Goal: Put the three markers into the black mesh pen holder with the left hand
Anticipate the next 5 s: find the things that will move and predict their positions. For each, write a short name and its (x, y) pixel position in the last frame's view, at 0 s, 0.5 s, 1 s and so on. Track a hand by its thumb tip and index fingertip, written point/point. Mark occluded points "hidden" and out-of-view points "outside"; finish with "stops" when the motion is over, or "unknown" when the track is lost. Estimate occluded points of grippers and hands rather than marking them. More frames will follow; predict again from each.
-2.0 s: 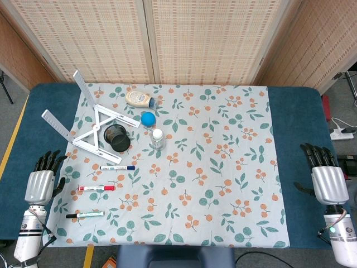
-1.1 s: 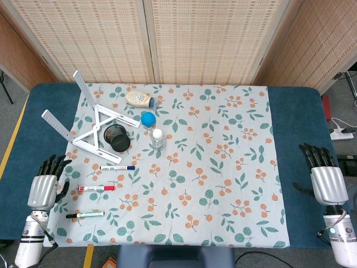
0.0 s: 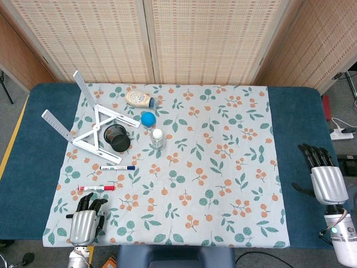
green and white marker with black cap: (85, 215) (85, 215) (85, 215) (85, 216) (84, 218) (83, 217) (80, 212) (80, 173) (105, 130) (112, 121) (117, 129)
left robot hand: (103, 217)/(107, 200) (98, 218)/(102, 203) (96, 220)/(100, 206) (97, 219)/(100, 207) (95, 217)/(99, 208) (94, 218)/(98, 210) (91, 214)/(95, 208) (90, 176)/(93, 170) (104, 127)/(106, 116) (108, 117)/(108, 108) (112, 122)/(115, 113)

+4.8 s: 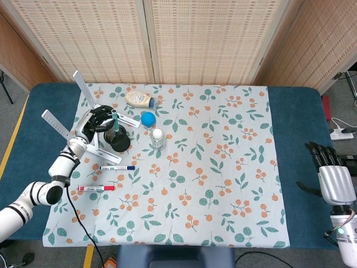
green and white marker with black cap: (116, 123) (118, 138) stops
white marker with red cap: (96, 188) (96, 188) (96, 188) (96, 188) (96, 188) (96, 188) (96, 188) (96, 189) (95, 188) (93, 177) (101, 144)
left robot hand: (113, 122)/(114, 111) (112, 123)/(117, 116) (97, 169)/(101, 158) (100, 193)/(104, 183) (105, 192)/(109, 182) (105, 191)/(110, 181) (105, 191)/(109, 182) (104, 191)/(108, 183) (102, 189)/(106, 183) (100, 177)/(103, 170) (103, 143)/(105, 134)

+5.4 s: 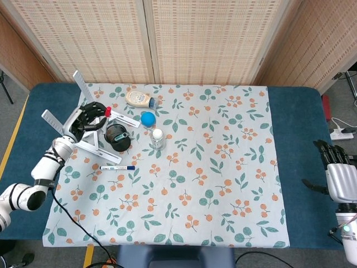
white marker with red cap: (106, 121) (117, 121) (122, 128) (120, 135) (118, 140) stops
left robot hand: (105, 118)/(107, 110) (115, 118)/(117, 109) (122, 125)/(123, 116) (123, 131)/(126, 123) (121, 143)/(125, 136) (113, 172)/(118, 165) (120, 176)/(126, 166) (122, 171)/(127, 162) (124, 170)/(128, 163) (127, 171)/(130, 164) (128, 171)/(131, 165)

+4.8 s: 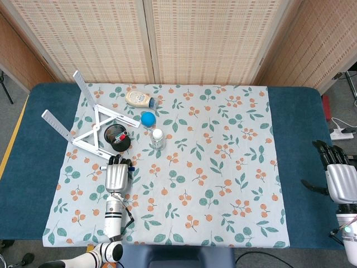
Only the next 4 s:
white marker with blue cap: (117, 168) (112, 163) (99, 152) (102, 135) (111, 127) (118, 131) (117, 133) stops
left robot hand: (129, 171)/(132, 165) (123, 166)/(126, 160) (109, 155)/(112, 148) (104, 133)/(106, 126) (110, 124)/(112, 116) (118, 128)/(121, 120) (117, 134)/(123, 124) (82, 156)/(86, 141) (41, 178)/(44, 160)

